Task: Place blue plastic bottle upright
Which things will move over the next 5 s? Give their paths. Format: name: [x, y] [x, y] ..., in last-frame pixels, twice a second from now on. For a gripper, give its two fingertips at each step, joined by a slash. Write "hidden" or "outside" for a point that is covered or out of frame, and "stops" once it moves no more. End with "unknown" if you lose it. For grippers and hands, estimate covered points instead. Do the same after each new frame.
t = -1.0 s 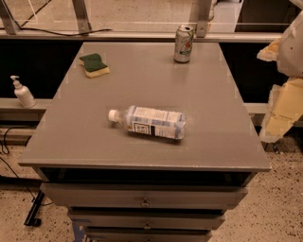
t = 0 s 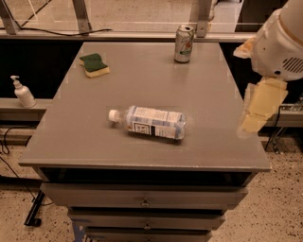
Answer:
clear plastic bottle with blue-white label: [150, 122] [150, 122] [150, 122] [150, 122] [150, 122] [150, 122] [155, 119] [161, 96] [169, 75] [171, 68] [176, 64]
robot gripper: [243, 135]/[235, 53] [201, 132]/[198, 54] [166, 134]/[170, 64] [147, 139]/[155, 77] [129, 142]/[140, 87] [131, 134]/[137, 105] [137, 124]/[142, 105] [141, 98]/[147, 80] [147, 73]/[154, 58] [157, 64]/[163, 50] [172, 60]/[178, 48]

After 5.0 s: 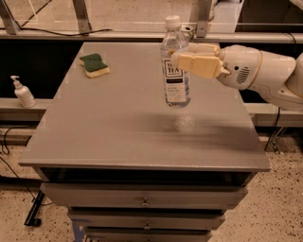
clear plastic bottle with blue-white label: [176, 64] [182, 56] [186, 59] [190, 66] [193, 73] [193, 84] [194, 96] [194, 101] [195, 106] [197, 108] [200, 109]
robot gripper: [172, 60]/[178, 48] [181, 54]/[187, 42] [187, 57]/[192, 45] [191, 65]/[196, 52] [195, 73]/[199, 59] [194, 85]/[199, 70] [194, 97]/[198, 81] [195, 102]/[199, 85] [196, 107]/[199, 90] [205, 115]/[204, 87] [226, 132]/[213, 74]

